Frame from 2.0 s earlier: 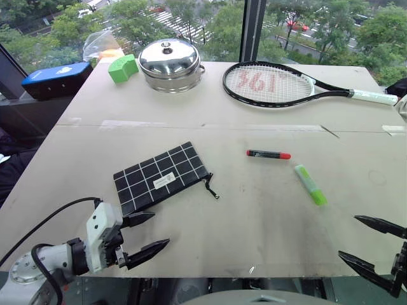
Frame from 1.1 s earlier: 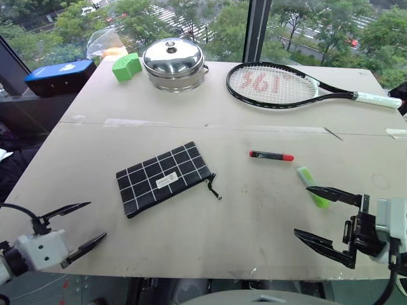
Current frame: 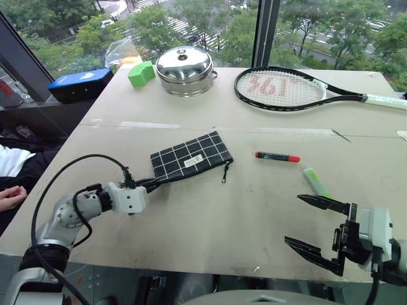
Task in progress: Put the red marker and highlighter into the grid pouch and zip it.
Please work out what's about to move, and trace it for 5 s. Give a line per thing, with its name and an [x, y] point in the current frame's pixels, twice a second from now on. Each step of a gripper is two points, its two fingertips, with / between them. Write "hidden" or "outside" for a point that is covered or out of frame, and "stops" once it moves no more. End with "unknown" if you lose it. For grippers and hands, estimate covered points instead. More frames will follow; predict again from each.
black grid pouch: [191, 158] [200, 151] [202, 143] [200, 146] [202, 144] [207, 142] [212, 141] [215, 140] [217, 140] [213, 140] [212, 144]
red and black marker: [277, 157] [276, 157] [276, 157] [269, 156] [264, 154] [264, 154] [264, 154] [264, 154] [264, 154] [264, 154] hidden
green highlighter: [319, 187] [317, 188] [317, 188] hidden hidden hidden hidden [307, 186] [307, 186] hidden hidden
left gripper: [167, 179]/[166, 182] [172, 158]/[181, 178] [183, 161]/[182, 164] [181, 166]/[182, 169] [179, 160]/[180, 162] [183, 155]/[184, 157] [186, 152]/[186, 154] [187, 153]/[188, 155] [188, 153]/[189, 155] [189, 154]/[189, 156] [189, 163]/[189, 165]
right gripper: [297, 196]/[284, 238] [298, 194]/[283, 234] [291, 190]/[275, 226] [251, 162]/[243, 178] [232, 148]/[228, 151] [234, 140]/[231, 143] [240, 137]/[238, 139] [245, 134]/[244, 137] [249, 137]/[246, 140] [243, 143]/[241, 146] [241, 144]/[239, 146]

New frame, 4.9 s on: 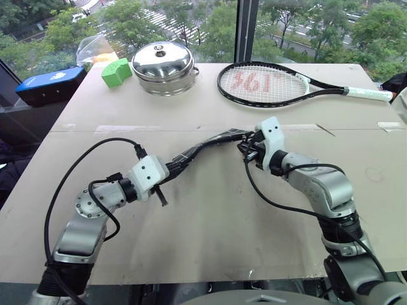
black grid pouch: [212, 142] [214, 149] [215, 149] [216, 147] [219, 146] [221, 149] [221, 148] [222, 145] stops
left gripper: [189, 161]/[189, 163] [189, 168]/[189, 170] [189, 168]/[189, 170] [191, 171]/[192, 173] [192, 171]/[193, 173] [192, 170]/[192, 172] [191, 167]/[191, 169] [191, 162]/[192, 164] [193, 156]/[193, 158] [195, 150]/[195, 152] [194, 150]/[195, 153]
right gripper: [240, 143]/[238, 146] [244, 147]/[242, 150] [243, 147]/[241, 150] [237, 148]/[235, 151] [233, 153]/[231, 156] [236, 157]/[234, 160] [234, 155]/[233, 158] [229, 153]/[229, 155] [225, 155]/[225, 157] [219, 155]/[219, 158] [227, 155]/[226, 157]

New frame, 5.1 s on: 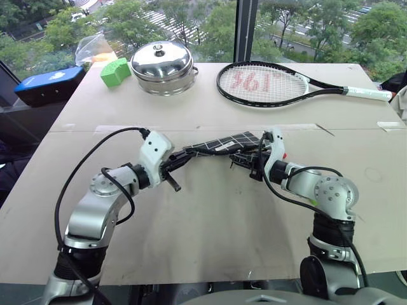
black grid pouch: [224, 145] [221, 144] [221, 144] [224, 136] [221, 139] [225, 142] [232, 150] [236, 152] [229, 151] [221, 143] [221, 141]
red and black marker: [264, 154] [264, 154] [264, 154] hidden [264, 154] hidden hidden hidden [266, 153] [266, 153] [271, 159]
left gripper: [194, 151]/[195, 154] [194, 151]/[195, 154] [196, 149]/[196, 151] [198, 150]/[199, 152] [204, 157]/[205, 160] [202, 163]/[202, 166] [205, 165]/[205, 167] [207, 163]/[207, 165] [203, 161]/[203, 163] [192, 156]/[192, 159] [191, 153]/[192, 155]
right gripper: [230, 154]/[230, 157] [232, 155]/[231, 158] [229, 154]/[227, 157] [205, 153]/[204, 156] [218, 148]/[215, 152] [245, 146]/[237, 154] [236, 153]/[232, 160] [230, 155]/[227, 163] [239, 152]/[234, 168] [268, 162]/[266, 167] [273, 155]/[268, 165]

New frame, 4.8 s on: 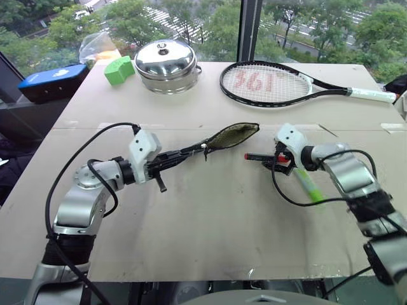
black grid pouch: [220, 140] [223, 142] [229, 144] [235, 146] [237, 148] [237, 148] [237, 149] [235, 144] stops
red and black marker: [266, 158] [277, 162] hidden [251, 142] [251, 143] [251, 144] [252, 143] [246, 136] [244, 138] [248, 142] hidden
green highlighter: [308, 185] [311, 186] [310, 185] [311, 186] [314, 185] [316, 183] [293, 161] hidden [237, 144] stops
left gripper: [190, 151]/[191, 154] [193, 155]/[194, 158] [206, 157]/[207, 159] [210, 159]/[211, 162] [209, 159]/[209, 162] [209, 159]/[209, 162] [210, 161]/[211, 163] [215, 160]/[215, 163] stops
right gripper: [268, 152]/[262, 164] [280, 159]/[277, 167] [246, 145]/[245, 152] [258, 136]/[255, 148] [298, 160]/[291, 172] [315, 179]/[308, 185] [292, 158]/[288, 164] [246, 142]/[245, 149] [239, 134]/[233, 149] [244, 149]/[234, 164] [234, 148]/[229, 155]

